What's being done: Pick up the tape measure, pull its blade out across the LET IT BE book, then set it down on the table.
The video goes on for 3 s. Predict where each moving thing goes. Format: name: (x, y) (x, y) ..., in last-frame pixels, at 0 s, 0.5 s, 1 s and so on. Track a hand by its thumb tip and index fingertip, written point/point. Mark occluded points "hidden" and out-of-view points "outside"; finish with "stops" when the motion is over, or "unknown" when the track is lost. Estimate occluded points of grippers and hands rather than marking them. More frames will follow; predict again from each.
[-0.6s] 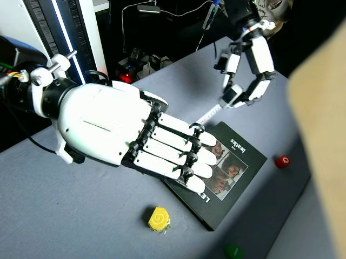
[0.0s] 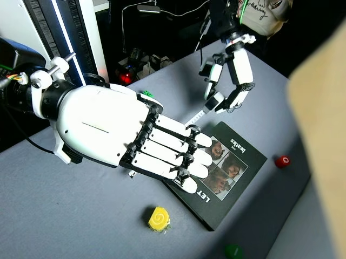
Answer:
tape measure: (188, 125) (191, 129) (195, 133) (198, 136) stops
left robot hand: (165, 129)/(210, 142) (165, 130)/(208, 141) (164, 130)/(206, 139) (163, 130)/(204, 138) (163, 126)/(202, 137) (157, 128)/(189, 145) (151, 128)/(166, 137)
right robot hand: (207, 98)/(217, 111) (210, 101)/(223, 115) (212, 104)/(228, 119) (217, 106)/(236, 122) (227, 103)/(254, 122) (238, 90)/(266, 115) (209, 82)/(235, 95)

